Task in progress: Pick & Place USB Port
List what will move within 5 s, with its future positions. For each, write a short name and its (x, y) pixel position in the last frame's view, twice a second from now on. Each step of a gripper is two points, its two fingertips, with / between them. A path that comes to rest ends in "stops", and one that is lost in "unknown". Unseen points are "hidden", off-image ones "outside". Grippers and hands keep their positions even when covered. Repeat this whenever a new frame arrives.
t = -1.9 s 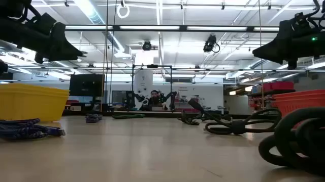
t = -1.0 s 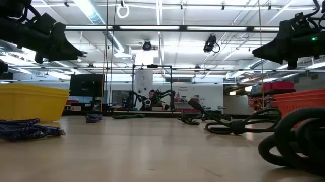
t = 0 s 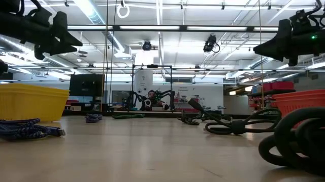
green coiled cable: (128, 116) (128, 116) (128, 116) (128, 116) (128, 116) (128, 116) (130, 116) (141, 77) (160, 30) (176, 21) (180, 21)
robot's left gripper: (78, 49)/(83, 44) (94, 40)/(97, 35) (109, 62)/(113, 61) (115, 104)/(119, 103) (124, 112)/(128, 111) (123, 113)/(128, 112) (122, 120)/(125, 120) (134, 91)/(134, 91) (158, 31)/(158, 31) (180, 25)/(180, 25) (181, 25)/(182, 24)
robot's right gripper: (253, 49)/(255, 51) outside (222, 1)/(222, 4) (201, 14)/(201, 16) (201, 16)/(201, 18) (201, 15)/(201, 18) (201, 13)/(201, 16) (205, 41)/(207, 42) (201, 15)/(201, 19) (182, 5)/(182, 14) (176, 12)/(176, 13)

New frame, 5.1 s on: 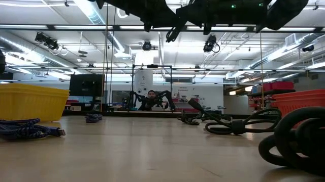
green coiled cable: (180, 21) (219, 34) (257, 46) (291, 58) (306, 68) (307, 73) (307, 75) (289, 86) (277, 93) stops
robot's left gripper: (181, 25)/(182, 23) (169, 34)/(171, 33) (142, 51)/(143, 51) (136, 56)/(137, 56) (136, 56)/(137, 56) (136, 56)/(137, 56) (136, 56)/(137, 56) (136, 56)/(137, 56) (132, 59)/(133, 59) (120, 73)/(121, 74) (96, 103)/(99, 103)
robot's right gripper: (177, 12)/(177, 13) (193, 23)/(193, 23) (250, 54)/(250, 54) (295, 76)/(295, 76) (311, 87)/(311, 87) (314, 91)/(314, 91) (317, 94)/(317, 95) (313, 93)/(312, 96) (295, 87)/(293, 90) (262, 54)/(262, 61) (233, 19)/(232, 25)

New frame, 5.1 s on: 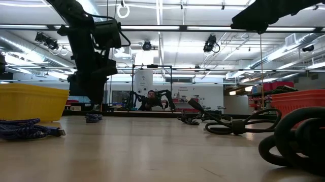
blue braided cable: (93, 118) (94, 118) (94, 118) (107, 119) (111, 119) (110, 118) (112, 103) (149, 47) (168, 20) (172, 17) (175, 19)
robot's left gripper: (97, 104)/(100, 104) (93, 106)/(97, 106) (84, 116)/(94, 116) (98, 119)/(108, 117) (104, 118)/(115, 114) (102, 126)/(112, 125) (104, 119)/(105, 118) (159, 41)/(160, 40) (175, 18)/(175, 17) (180, 11)/(180, 10) (181, 14)/(181, 13)
robot's right gripper: (232, 21)/(231, 27) (231, 21)/(229, 27) (231, 20)/(229, 26) (232, 22)/(230, 28) (233, 25)/(230, 30) (233, 26)/(230, 31) (232, 28)/(230, 33) (220, 12)/(218, 19) (197, 5)/(197, 13) (186, 0)/(185, 9) (172, 9)/(172, 10)

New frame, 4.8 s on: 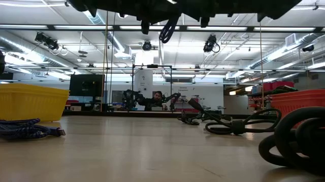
blue braided cable: (173, 17) (177, 21) (215, 32) (274, 47) (302, 61) (302, 76) (302, 89) stops
robot's left gripper: (181, 13)/(181, 12) (180, 16)/(181, 12) (159, 43)/(164, 37) (150, 53)/(155, 49) stops
robot's right gripper: (173, 1)/(173, 7) (175, 11)/(175, 11) (210, 26)/(210, 27) (268, 50)/(268, 51) (299, 67)/(299, 67) (318, 91)/(318, 91) (312, 89)/(310, 91) (265, 56)/(266, 59) (224, 67)/(227, 67) (213, 101)/(214, 101) (217, 111)/(217, 110)

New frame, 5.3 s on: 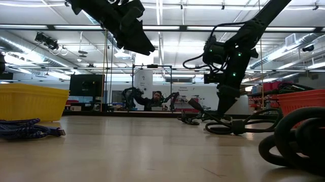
thin black USB cable: (215, 117) (215, 117) (215, 117) (211, 99) (203, 66) (195, 33) (187, 4) (173, 0) (171, 0) (160, 7) (130, 27)
robot's left gripper: (150, 54)/(154, 50) (150, 54)/(154, 50) (150, 54)/(154, 51) (150, 54)/(154, 51) (149, 54)/(154, 51) (165, 30)/(169, 23) outside outside outside (170, 17)/(170, 17) (133, 36)/(133, 36)
robot's right gripper: (218, 117)/(219, 114) (215, 116)/(215, 114) (214, 122)/(214, 119) (216, 122)/(216, 122) (211, 100)/(211, 99) (193, 22)/(193, 22) outside outside outside outside (191, 2)/(192, 8)

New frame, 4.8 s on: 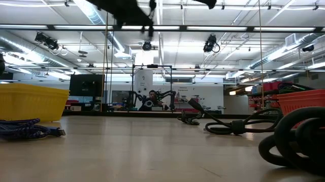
thin black USB cable: (150, 14) (91, 48) (43, 61) (35, 68) (30, 75) (31, 78) hidden hidden hidden hidden hidden
robot's left gripper: (152, 24)/(152, 24) (88, 59)/(88, 59) (27, 65)/(27, 65) (12, 73)/(12, 73) (5, 81)/(5, 81) (17, 83)/(17, 83) (18, 83)/(14, 84) (30, 72)/(24, 71) (22, 80)/(3, 75) (15, 111)/outside (12, 112)/outside
robot's right gripper: outside (196, 11)/(198, 16) (198, 17)/(199, 21) (198, 15)/(199, 20) (198, 22)/(199, 27) (196, 25)/(197, 30) (196, 25)/(197, 30) stops

